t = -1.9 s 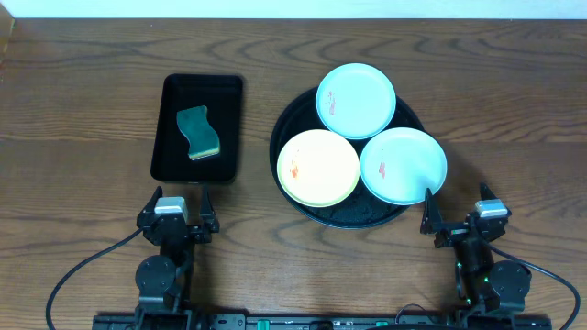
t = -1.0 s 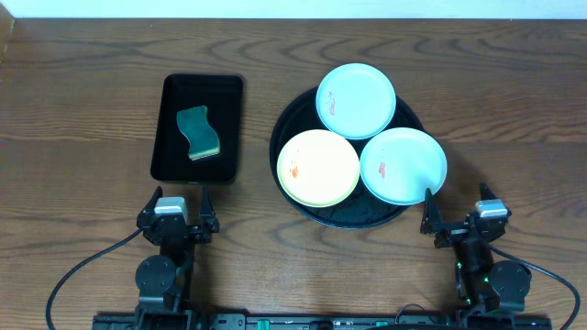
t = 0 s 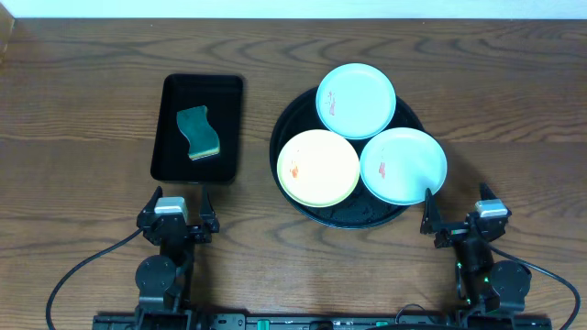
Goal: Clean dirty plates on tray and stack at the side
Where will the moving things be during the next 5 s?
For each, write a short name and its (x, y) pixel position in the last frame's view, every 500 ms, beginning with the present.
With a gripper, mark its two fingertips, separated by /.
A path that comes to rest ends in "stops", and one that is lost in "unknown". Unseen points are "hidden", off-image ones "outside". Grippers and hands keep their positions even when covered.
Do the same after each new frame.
robot's left gripper: (166, 180)/(210, 182) (175, 171)/(221, 180) (171, 162)/(221, 176) (197, 112)/(238, 121) (159, 113)/(198, 101) (177, 112)/(209, 95) (184, 128)/(211, 110) (189, 126)/(216, 110) (187, 123)/(214, 108) (189, 128)/(216, 113) (189, 126)/(216, 113)

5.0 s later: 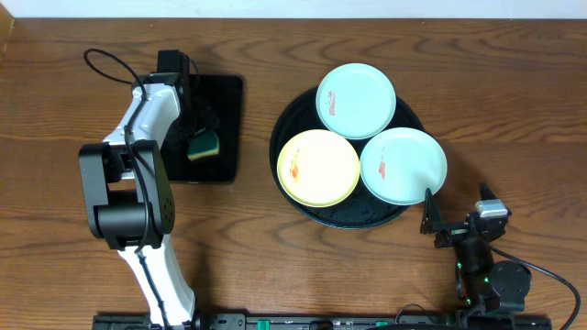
green and yellow sponge: (198, 132) (199, 132) (198, 130) (192, 116) (186, 100) (184, 88) (182, 104) (195, 115) (180, 89) (175, 87) (178, 99)
robot's left gripper: (189, 126)/(216, 113) (193, 126)/(221, 115) (194, 123)/(218, 114) (202, 119)/(207, 117) (195, 101)/(199, 99) (187, 72)/(190, 71) (186, 88)/(189, 87) (198, 101)/(201, 100) (174, 63)/(178, 61) (191, 99)/(194, 98) (189, 110)/(193, 109)

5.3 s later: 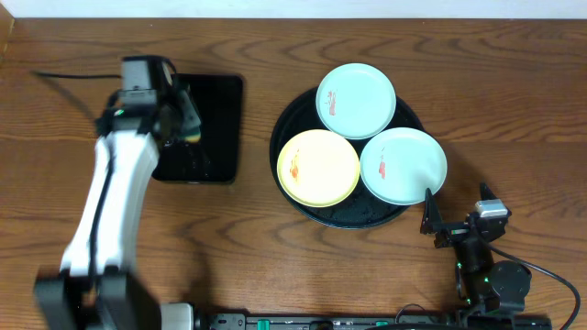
green and yellow sponge: (186, 113) (254, 131) (291, 143) (309, 148) (310, 147) (310, 147) (310, 147) (311, 147) (316, 154) stops
robot's left gripper: (187, 95)/(191, 94) (269, 124)/(272, 123) (322, 146)/(325, 146) (322, 141)/(325, 140) (322, 140)/(325, 140) (322, 140)/(325, 140) (322, 140)/(325, 140) (322, 140)/(325, 139) (330, 152)/(334, 151) (320, 153)/(340, 149) (325, 154)/(340, 152)
robot's right gripper: (429, 190)/(479, 184) (429, 190)/(479, 184) (439, 181)/(494, 174) (444, 162)/(504, 147) (397, 99)/(427, 68) (360, 110)/(402, 111) (344, 144)/(363, 141) (345, 152)/(359, 149) (347, 153)/(355, 151) stops

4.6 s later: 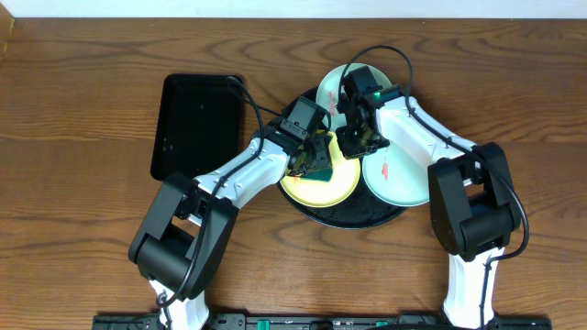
green and yellow sponge: (318, 158) (319, 157) (320, 156) (317, 155) (293, 140) (303, 145) (307, 148) (295, 143) (282, 138) (273, 134) (275, 136)
yellow plate: (319, 168) (318, 166) (317, 165) (312, 163) (306, 160) (307, 162) (307, 163) stops
light blue plate: (405, 167) (404, 170) (403, 173) (397, 178) (387, 182) stops
round black tray: (351, 155) (352, 155) (352, 155) (349, 154) (343, 155) (342, 155) (341, 155) (339, 155) stops
robot's left gripper: (320, 153)/(341, 149) (330, 155)/(340, 153) (331, 156)/(338, 156) (322, 151)/(325, 151) (282, 136)/(286, 136) (313, 130)/(316, 129) (315, 144)/(318, 144) (298, 140)/(301, 139) (275, 135)/(278, 135) (282, 134)/(285, 134) (301, 159)/(304, 159)
robot's right gripper: (350, 153)/(352, 152) (350, 152)/(352, 151) (350, 152)/(351, 152) (347, 153)/(347, 153) (342, 155)/(342, 155) stops

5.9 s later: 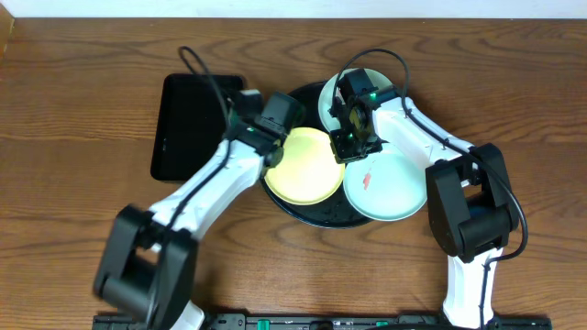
green and yellow sponge: (278, 140) (200, 137) (174, 129) stops
yellow plate: (305, 166) (311, 151) (316, 119) (315, 93) (321, 84) (351, 73) (418, 71) (456, 83) (458, 89) stops
robot's left gripper: (252, 127)/(256, 127) (181, 98)/(185, 96) (159, 111)/(162, 109) (159, 111)/(162, 109) (159, 112)/(162, 109) (159, 112)/(162, 110) (160, 112)/(163, 110) (160, 114)/(163, 112) stops
robot's right gripper: (342, 159)/(342, 159) (347, 131)/(347, 131) (350, 94)/(350, 94) (328, 67)/(328, 67) (334, 61)/(334, 61) (370, 61)/(370, 61) (485, 66)/(485, 66) (489, 100)/(498, 108) (467, 56)/(499, 75) (385, 81)/(410, 83) (381, 108)/(398, 109)

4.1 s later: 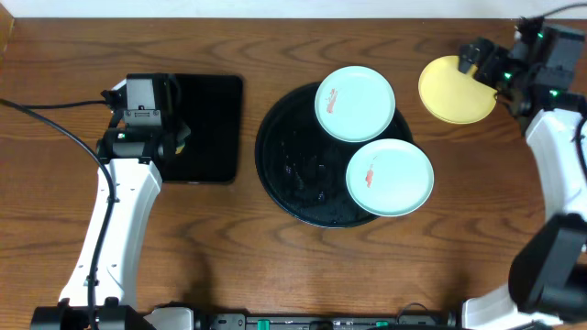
green and yellow sponge: (172, 130) (174, 129) (175, 129) (190, 124) (240, 119) (300, 133) (310, 139) (295, 139) (288, 127) (298, 135) (305, 143)
light blue plate: (355, 104) (355, 104) (347, 108) (328, 124) (306, 144) stops
robot's left gripper: (160, 114)/(163, 112) (163, 114)/(166, 112) (165, 114)/(168, 112) (179, 111)/(182, 109) (242, 105)/(245, 104) (320, 121)/(323, 121) (316, 133)/(319, 132) (286, 128)/(289, 128) (274, 105)/(278, 104) (316, 133)/(319, 133) (301, 135)/(304, 135)
robot's right gripper: (457, 44)/(493, 61) (379, 91)/(401, 92) (385, 109)/(395, 110) (361, 128)/(361, 128) (343, 141)/(343, 141) (343, 142)/(343, 142) (343, 142)/(343, 142) (342, 145)/(342, 145) stops

